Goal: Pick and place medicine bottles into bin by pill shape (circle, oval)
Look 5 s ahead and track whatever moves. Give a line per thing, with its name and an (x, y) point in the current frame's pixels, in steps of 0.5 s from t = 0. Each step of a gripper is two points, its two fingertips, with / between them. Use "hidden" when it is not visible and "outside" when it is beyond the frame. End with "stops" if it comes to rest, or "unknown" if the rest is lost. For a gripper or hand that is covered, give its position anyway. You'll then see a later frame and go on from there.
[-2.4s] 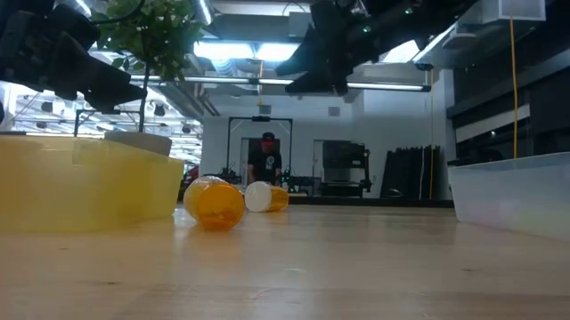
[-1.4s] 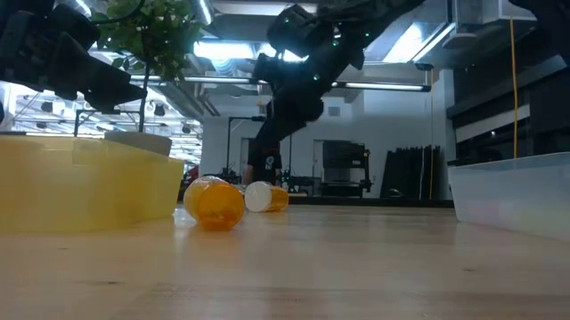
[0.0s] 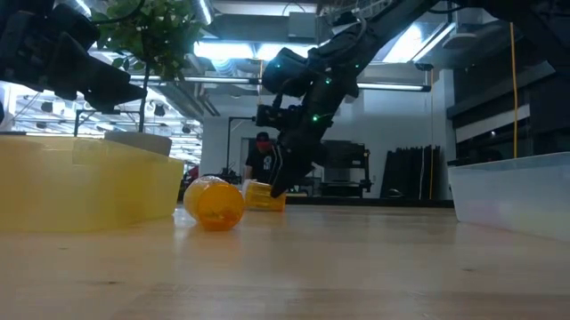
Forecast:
orange pill bottle with white cap: (265, 196) (262, 197) (261, 197) (261, 197) (248, 181) (190, 111) (139, 90) (99, 84) (101, 132) (104, 181) (105, 201)
robot's right gripper: (272, 196)/(269, 190) (271, 195)/(271, 192) (266, 215)/(267, 211) (253, 212)/(257, 209) (249, 205)/(255, 206) (174, 106)/(182, 118) (71, 27)/(90, 48) (68, 73)/(95, 92) (61, 69)/(101, 98) (140, 81)/(175, 107) (202, 139)/(244, 147)

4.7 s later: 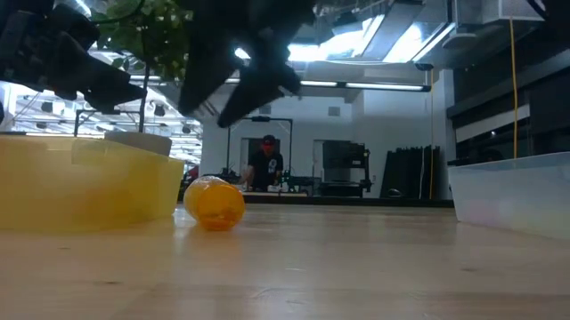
orange pill bottle with white cap: (214, 204) (214, 204) (223, 203) (235, 202) (203, 153) (137, 57) (81, 95) (71, 174) (71, 188) stops
robot's right gripper: (181, 110)/(218, 124) (207, 158)/(250, 166) (199, 174)/(245, 183) (205, 220)/(242, 216) (219, 200)/(240, 198) (77, 23)/(111, 49) (67, 13)/(105, 47) outside/(141, 22) outside outside outside

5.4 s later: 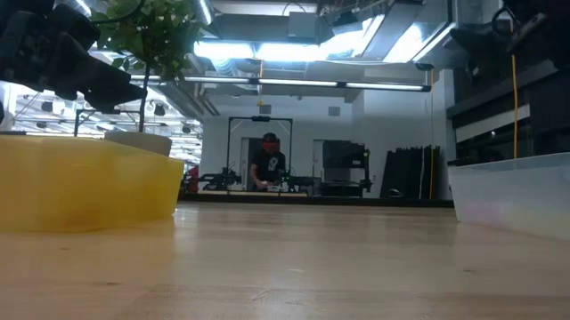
robot's right gripper: outside/(449, 30) (496, 16)/(455, 52) (488, 52)/(452, 77) (493, 47)/(457, 74) (491, 44)/(459, 81) (491, 43)/(459, 81) (491, 43)/(459, 80) (475, 52)/(450, 86) stops

